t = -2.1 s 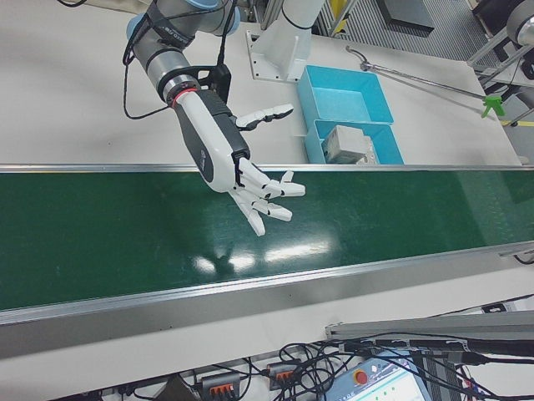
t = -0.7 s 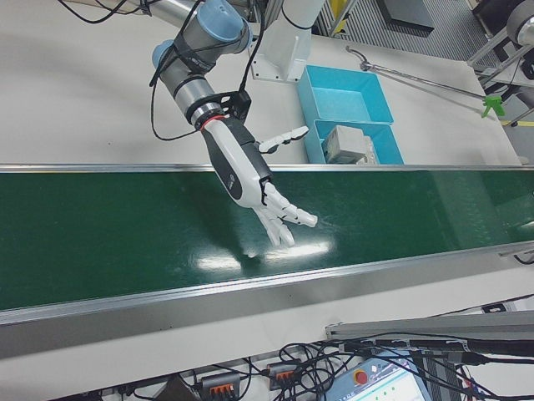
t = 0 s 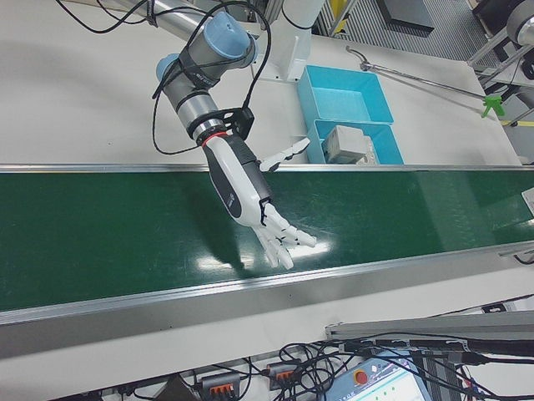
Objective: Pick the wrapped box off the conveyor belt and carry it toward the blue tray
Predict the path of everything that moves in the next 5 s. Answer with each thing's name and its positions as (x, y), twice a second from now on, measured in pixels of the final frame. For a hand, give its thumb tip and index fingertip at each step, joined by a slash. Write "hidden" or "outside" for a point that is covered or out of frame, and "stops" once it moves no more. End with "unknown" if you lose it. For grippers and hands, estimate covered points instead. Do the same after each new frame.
white wrapped box: (532, 194) (532, 194) (532, 195) (531, 195) (525, 195) (518, 195) (511, 196) (503, 196) (496, 196) (487, 197) (478, 197)
white five-fingered robot hand: (309, 140)/(315, 242) (310, 144)/(315, 243) (311, 147)/(315, 244) (310, 153)/(314, 245) stops

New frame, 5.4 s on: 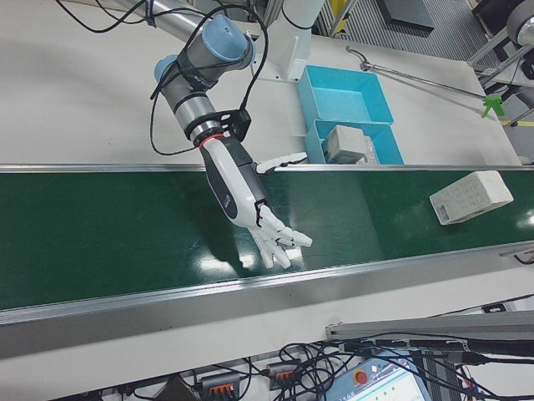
white wrapped box: (471, 197) (458, 198) (446, 198) (434, 199) (424, 199) (411, 200) (399, 200) (386, 201) (373, 201) (364, 198) (380, 173)
white five-fingered robot hand: (306, 155)/(311, 242) (308, 158)/(312, 243) (309, 160)/(314, 245) (311, 163)/(316, 245) (316, 164)/(323, 245) (320, 164)/(328, 244) (325, 163)/(333, 243) (334, 164)/(344, 243) (345, 167)/(357, 243) (357, 166)/(371, 240) (374, 143)/(388, 209)

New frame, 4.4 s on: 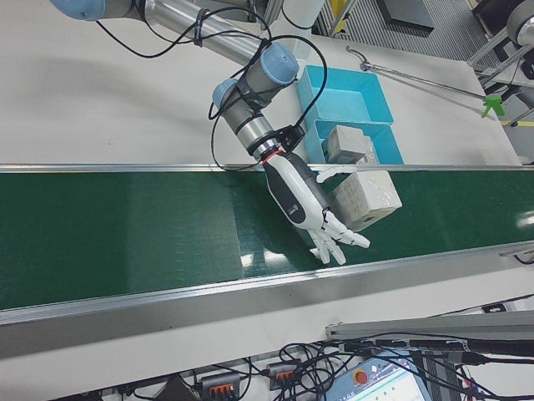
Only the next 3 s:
white wrapped box: (362, 201) (378, 176) (395, 150) (406, 132) (411, 123) (416, 116) (412, 121)
white five-fingered robot hand: (355, 169)/(369, 244) (372, 146)/(386, 213) (388, 123)/(403, 181) (399, 107)/(416, 159) (404, 101)/(423, 147) (409, 95)/(429, 138) (409, 94)/(434, 156)

